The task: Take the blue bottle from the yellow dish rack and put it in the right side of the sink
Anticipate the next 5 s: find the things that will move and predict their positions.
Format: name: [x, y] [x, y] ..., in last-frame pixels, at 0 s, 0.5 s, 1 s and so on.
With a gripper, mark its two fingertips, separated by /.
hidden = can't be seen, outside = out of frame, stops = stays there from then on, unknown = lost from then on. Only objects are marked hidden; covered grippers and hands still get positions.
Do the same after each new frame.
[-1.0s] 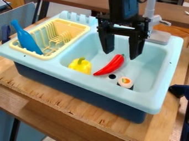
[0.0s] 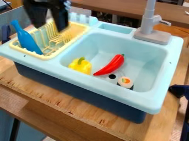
blue bottle: [28, 40] [28, 40] [28, 40] [28, 40] [28, 40] [28, 40] [28, 40] [28, 39] [34, 38] [67, 26] [101, 18]
black robot gripper: [39, 27]/[61, 31] [6, 15]/[27, 15] [0, 21]/[11, 17] [0, 28]/[6, 23] [1, 31]/[11, 25] [2, 33]/[18, 26] [6, 34]/[24, 28] [14, 33]/[27, 29] [23, 31]/[33, 29] [56, 11]/[66, 13] outside

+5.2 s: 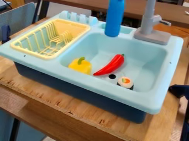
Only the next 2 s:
blue bottle: [115, 15] [123, 33] [135, 45] [146, 57] [149, 57]
black robot gripper: outside [122, 16]/[131, 19] [134, 28]/[143, 32] [146, 40]/[155, 46] [149, 41]/[157, 47]

